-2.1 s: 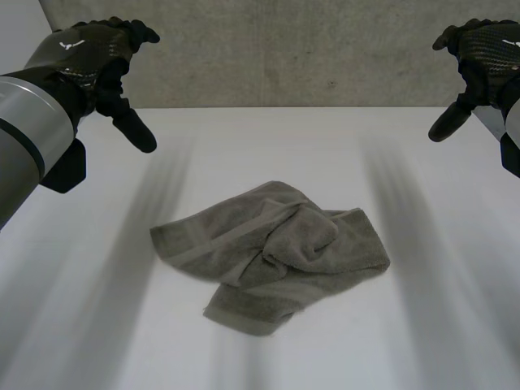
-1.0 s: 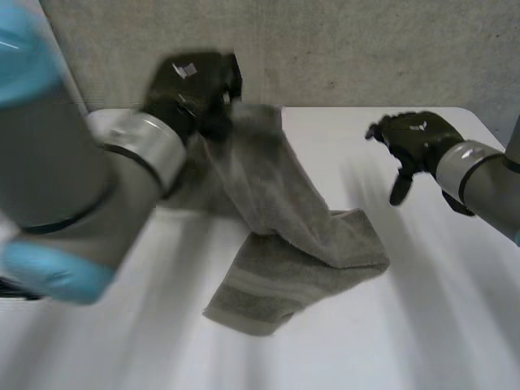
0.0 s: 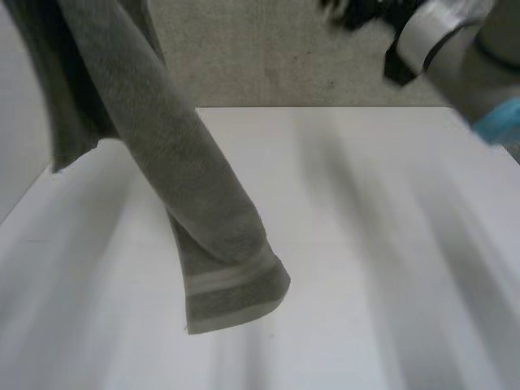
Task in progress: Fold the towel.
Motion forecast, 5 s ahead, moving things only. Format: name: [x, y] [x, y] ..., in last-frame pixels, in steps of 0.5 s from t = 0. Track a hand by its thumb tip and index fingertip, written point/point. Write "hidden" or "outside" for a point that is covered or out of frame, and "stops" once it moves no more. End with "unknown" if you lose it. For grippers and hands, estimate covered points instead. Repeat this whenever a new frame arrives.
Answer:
gray towel: [158, 142] [177, 107] [195, 72] [216, 120] [238, 188] [260, 256] [187, 49] [253, 194] [254, 196] [249, 196] [245, 194]
left robot hand: outside outside outside outside outside [94, 141]/[106, 122] outside [120, 219]/[123, 206] [107, 199]/[110, 186] [90, 189]/[94, 175] [60, 157]/[69, 143]
right robot hand: [335, 24]/[323, 6] [335, 47]/[323, 23] [335, 69]/[323, 40] [340, 132]/[326, 105] [345, 205]/[330, 181] [351, 278]/[333, 258] [403, 12]/[394, 0] [392, 271]/[351, 228] [384, 243]/[366, 192] [394, 242]/[383, 214] [439, 164]/[427, 149]

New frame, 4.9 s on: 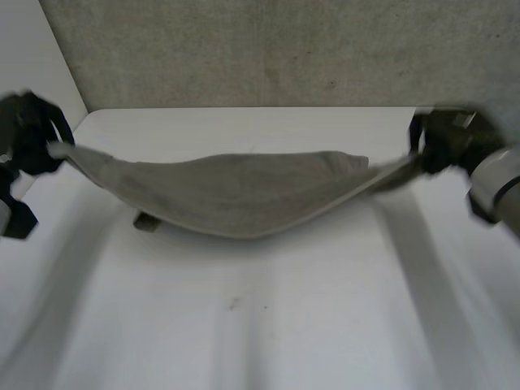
gray towel: [240, 190] [266, 211] [262, 24] [250, 176] [249, 214] [250, 212] [259, 210] [289, 222] [290, 210] [293, 218] [313, 220]
left robot hand: [59, 160]/[70, 146] [62, 145]/[67, 130] outside [82, 216]/[87, 197] [108, 239]/[127, 193] [104, 242]/[126, 202] [93, 231]/[106, 214] [92, 206]/[102, 192] [143, 166]/[154, 140] [151, 185]/[166, 114] [147, 199]/[148, 118]
right robot hand: [425, 167]/[414, 151] [497, 150]/[477, 139] outside [405, 248]/[388, 233] [399, 256]/[384, 242] [407, 252]/[392, 239] [447, 228]/[432, 214] [485, 210]/[464, 195] [435, 181]/[417, 154] [451, 191]/[434, 136] [474, 225]/[459, 193]

